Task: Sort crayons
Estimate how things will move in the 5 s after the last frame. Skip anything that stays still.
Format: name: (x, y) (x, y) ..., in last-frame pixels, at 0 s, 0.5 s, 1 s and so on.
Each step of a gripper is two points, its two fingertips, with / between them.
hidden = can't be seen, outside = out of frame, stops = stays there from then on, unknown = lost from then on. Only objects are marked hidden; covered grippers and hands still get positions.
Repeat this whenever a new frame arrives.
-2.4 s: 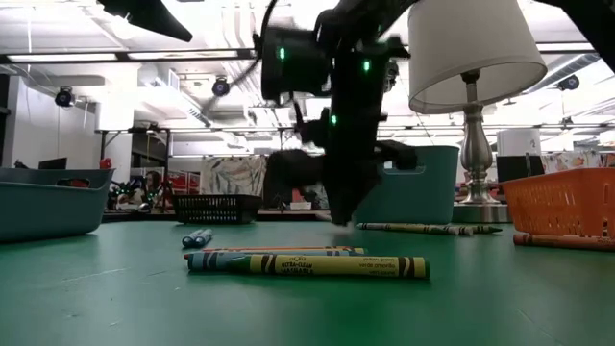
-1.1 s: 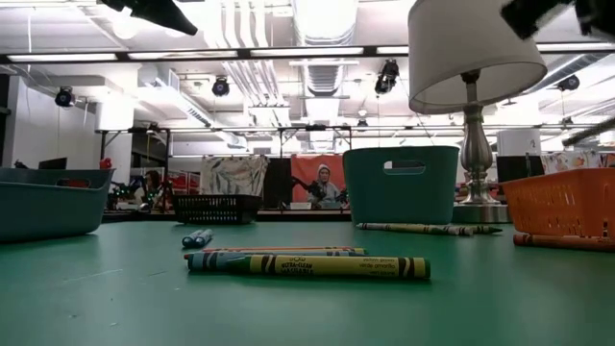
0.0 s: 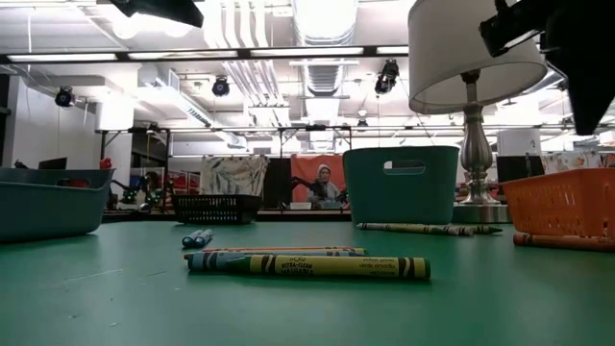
dark blue crayon: hidden hidden hidden hidden hidden hidden hidden hidden (81, 57) (199, 82) (223, 132)
robot's left gripper: (201, 23)/(202, 20) (207, 5)/outside (154, 58)/(148, 53) outside outside outside outside outside (90, 50)/(90, 50) (206, 84)/(206, 84) (220, 130)/(220, 130)
robot's right gripper: (590, 132)/(588, 130) (520, 116)/(518, 116) (472, 81)/(469, 81) (452, 72)/(449, 72) stops

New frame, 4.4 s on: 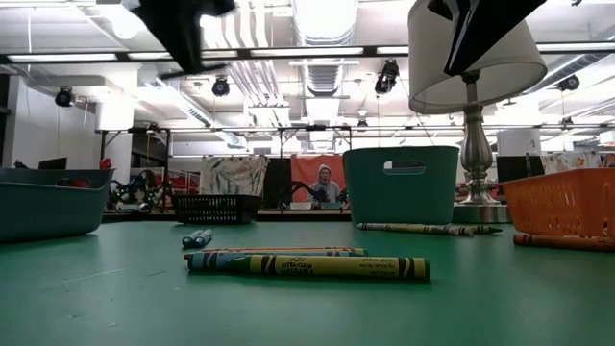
dark blue crayon: (193, 71) (224, 125) (220, 158) (216, 191) hidden hidden hidden hidden hidden hidden hidden
robot's left gripper: (193, 73)/(193, 73) (221, 124)/(221, 124) (215, 163)/(215, 163) (209, 195)/(208, 195) (215, 188)/(214, 189) (233, 136)/(233, 136) (254, 62)/(253, 59) (248, 4)/outside (240, 3)/outside (235, 29)/(234, 26) (233, 34)/(232, 31)
robot's right gripper: (454, 72)/(451, 73) (454, 72)/(451, 73) (442, 72)/(440, 73) (430, 70)/(428, 71) (426, 68)/(424, 69) (415, 60)/(414, 62) (409, 55)/(408, 57) (371, 22)/(371, 25) (333, 15)/(335, 19) (369, 114)/(372, 117) (419, 168)/(421, 168)

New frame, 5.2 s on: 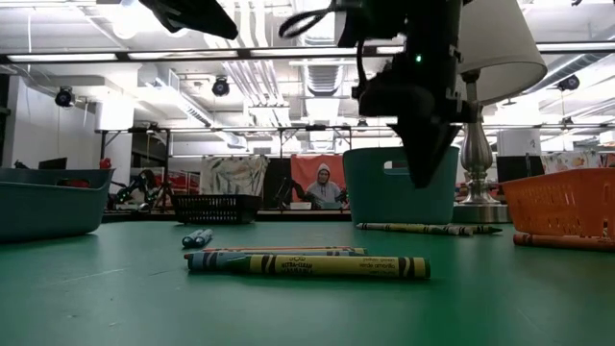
robot's right gripper: (420, 185)/(423, 184) (424, 213)/(426, 211) (415, 213)/(417, 211) (414, 215)/(417, 214) (401, 221)/(405, 220) (389, 222)/(392, 222) (409, 205)/(411, 203) (403, 211)/(405, 209) (388, 213)/(395, 209) (402, 212)/(409, 207) (424, 206)/(429, 204)

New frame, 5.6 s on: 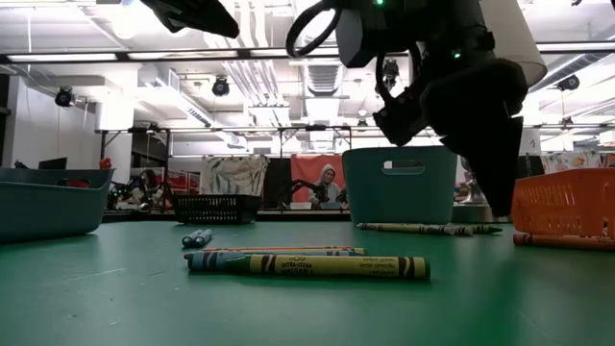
orange crayon: (571, 242) (571, 242) (571, 242) (571, 242) (572, 242) (568, 242) (520, 228) (411, 165) (303, 101) (255, 59) (176, 53)
robot's left gripper: (234, 33)/(233, 30) (234, 34)/(233, 31) (232, 36)/(231, 33) (232, 36)/(231, 33) (232, 36)/(231, 33) (232, 36)/(231, 33) (232, 36)/(231, 33) (222, 9)/(220, 5) outside outside outside
robot's right gripper: (506, 212)/(505, 210) (448, 210)/(448, 209) (520, 212)/(506, 206) (551, 233)/(529, 222) (540, 250)/(520, 238) (528, 253)/(523, 250) (454, 227)/(454, 227) (359, 123)/(359, 123) (314, 61)/(314, 61) (273, 31)/(273, 31) (194, 14)/(194, 14)

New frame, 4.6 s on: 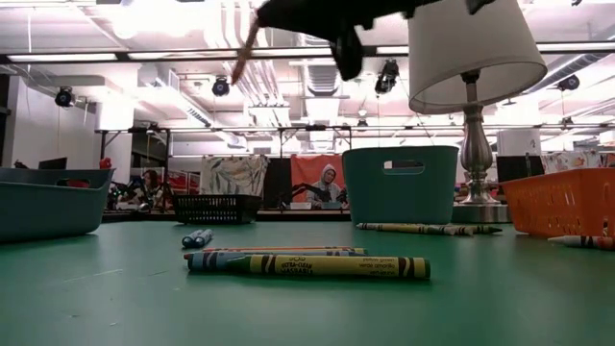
orange crayon: (246, 51) (154, 55) hidden hidden hidden hidden hidden hidden hidden hidden hidden
robot's left gripper: outside outside outside outside outside outside (152, 58)/(140, 55) (166, 183)/(154, 184) (187, 207)/(171, 210) (202, 209)/(176, 216) (199, 227)/(173, 234)
robot's right gripper: (261, 20)/(261, 20) (175, 17)/(175, 17) (88, 48)/(88, 48) (69, 76)/(69, 76) (106, 67)/(106, 67) (240, 53)/(240, 53) outside outside (416, 3)/(416, 3) outside outside

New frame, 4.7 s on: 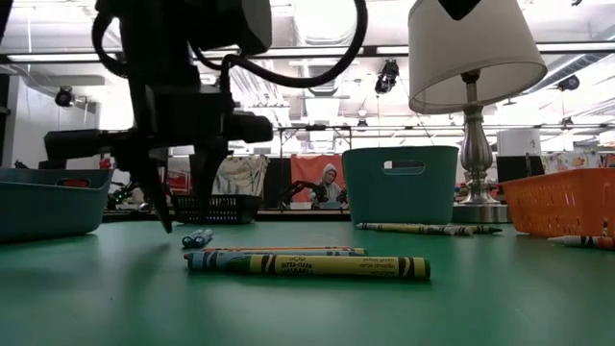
light blue crayon: (193, 237) (199, 238) (198, 239) (192, 239) (204, 185) (222, 125) (209, 180) hidden hidden hidden hidden
robot's left gripper: (197, 220)/(171, 226) (204, 227)/(177, 234) (200, 235)/(177, 240) (185, 242)/(183, 242) (186, 167)/(186, 167) (219, 126)/(219, 126) (199, 182)/(199, 182) (215, 185)/(213, 186) (241, 168)/(240, 169) (284, 84)/(284, 82) (271, 5)/(271, 2)
robot's right gripper: outside outside outside outside outside outside outside outside (404, 3)/(404, 3) (380, 32)/(380, 32) (373, 109)/(373, 109)

